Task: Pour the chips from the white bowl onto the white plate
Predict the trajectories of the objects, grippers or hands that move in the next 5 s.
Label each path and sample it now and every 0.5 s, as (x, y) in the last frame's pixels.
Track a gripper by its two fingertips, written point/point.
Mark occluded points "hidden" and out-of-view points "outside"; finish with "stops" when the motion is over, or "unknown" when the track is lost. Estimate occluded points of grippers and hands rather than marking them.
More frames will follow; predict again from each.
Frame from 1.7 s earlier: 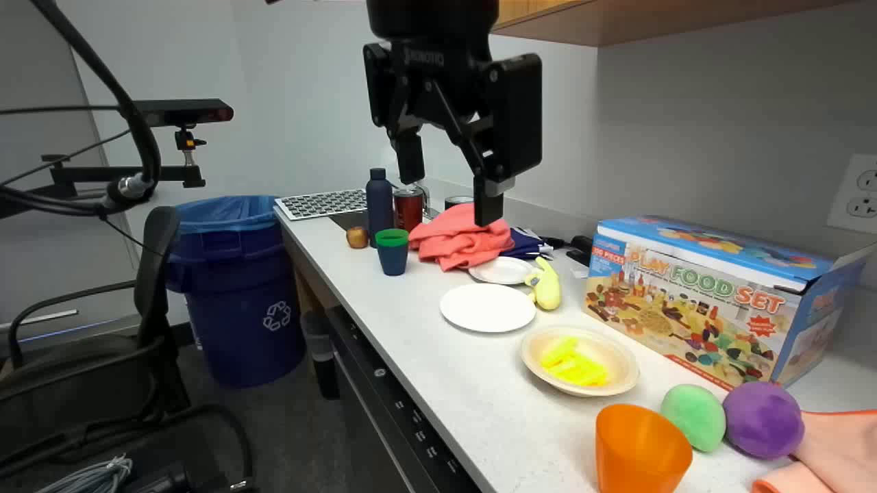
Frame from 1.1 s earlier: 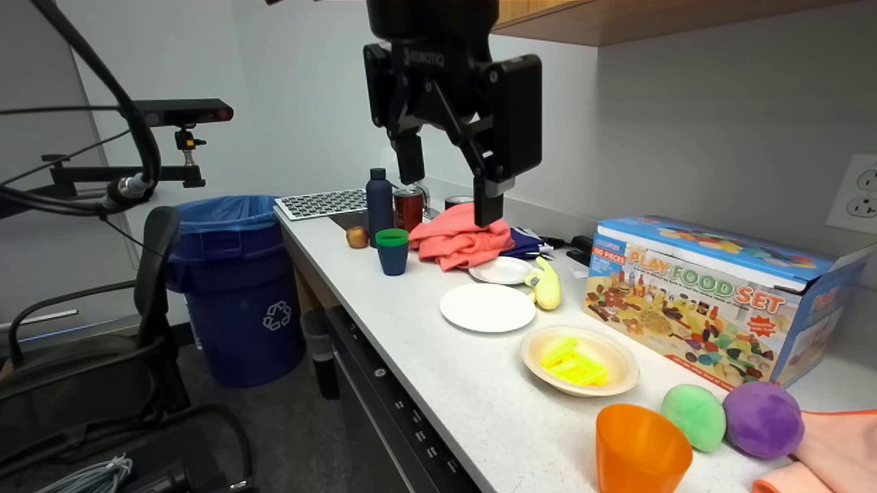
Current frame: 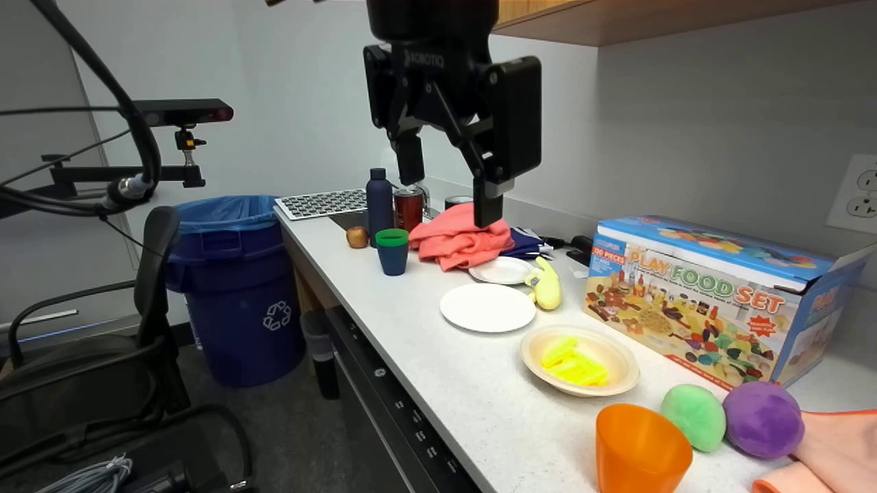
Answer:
gripper: (485, 220)/(416, 183) (525, 218)/(453, 187) (577, 235)/(508, 212) (590, 241)/(523, 219) (603, 264)/(536, 241) (640, 313)/(576, 284) (674, 360)/(615, 318) (659, 387)/(609, 339) (660, 397)/(613, 346) (641, 397)/(603, 343) (629, 390)/(602, 351)

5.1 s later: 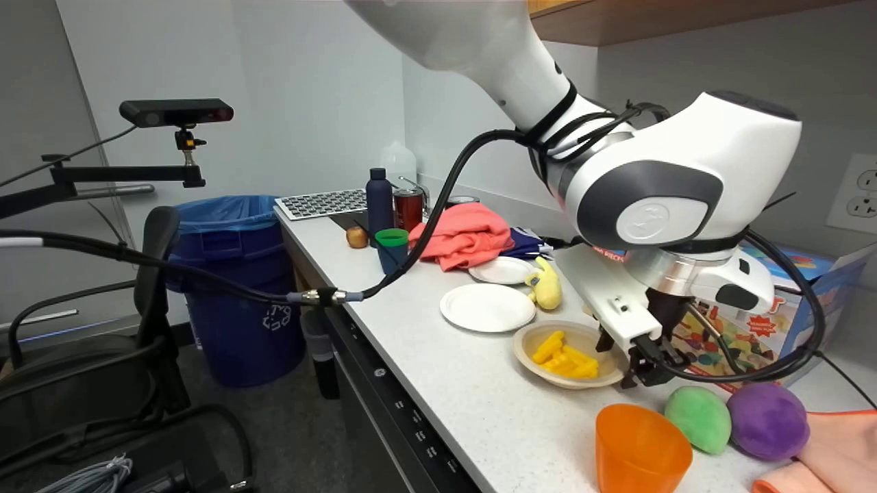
off-white paper bowl: (570, 353) (584, 338) (584, 331) (582, 321) (560, 273) (544, 262) (529, 254) (526, 261) (523, 268) (529, 269) (530, 275)
yellow toy chips: (565, 357) (583, 339) (584, 332) (584, 321) (563, 273) (547, 262) (533, 253) (529, 260) (526, 268) (532, 268) (533, 274)
gripper: (628, 387)/(603, 352) (618, 370)/(612, 362) (624, 355)/(622, 352) (621, 339)/(619, 336) (602, 284)/(599, 282) (578, 258)/(575, 256) (568, 260)/(565, 258) (561, 274)/(558, 272) (556, 274)/(553, 272) (563, 270)/(561, 269) (570, 272)/(567, 270)

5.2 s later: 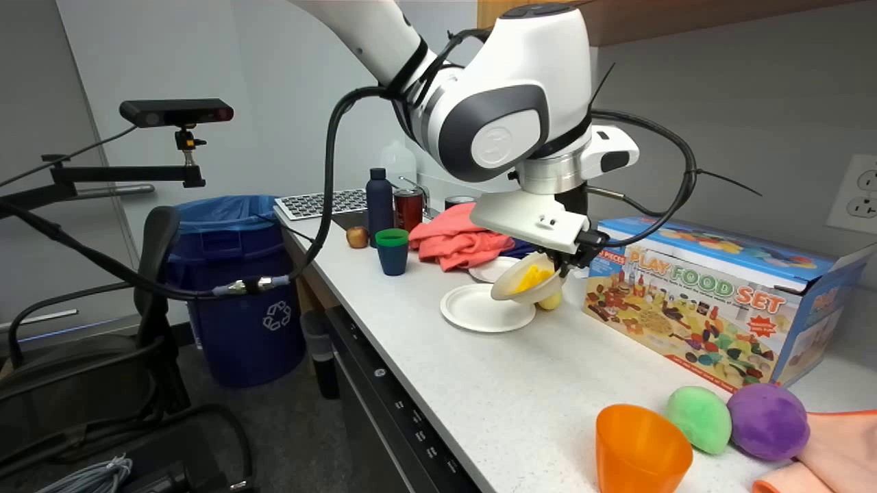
off-white paper bowl: (530, 278) (519, 280) (511, 263) (513, 255) (515, 259) (524, 267) (534, 276) (536, 278) (535, 278) (546, 268) (550, 267)
yellow toy chips: (532, 278) (519, 282) (507, 266) (506, 256) (498, 275) (492, 300) (495, 303) (495, 306) stops
gripper: (566, 275)/(563, 274) (551, 270)/(548, 270) (538, 246)/(535, 246) (538, 228)/(535, 228) (543, 234)/(541, 235) (545, 242)/(542, 243) (554, 242)/(551, 243) (563, 253)/(561, 254) (550, 245)/(548, 246) (559, 232)/(557, 234) (564, 226)/(562, 228)

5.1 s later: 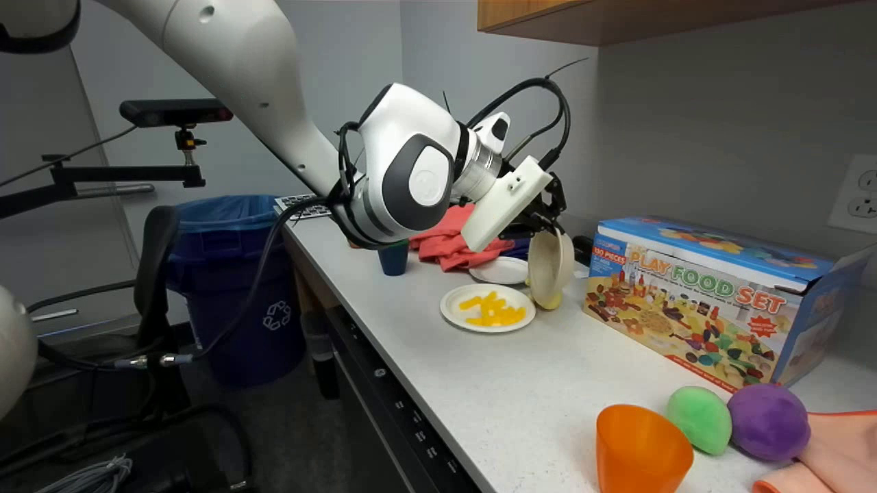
off-white paper bowl: (551, 267) (537, 278) (563, 242) (567, 212) (519, 238) (532, 250) (553, 263) (555, 283) (551, 303) (546, 322) (556, 347)
gripper: (561, 229)/(559, 231) (550, 249)/(547, 251) (587, 205)/(585, 207) (598, 179)/(594, 180) (553, 220)/(549, 220) (575, 237)/(572, 236) (597, 258)/(593, 256) (601, 292)/(598, 290) (589, 299)/(586, 296) (587, 327)/(584, 324) (595, 335)/(585, 327)

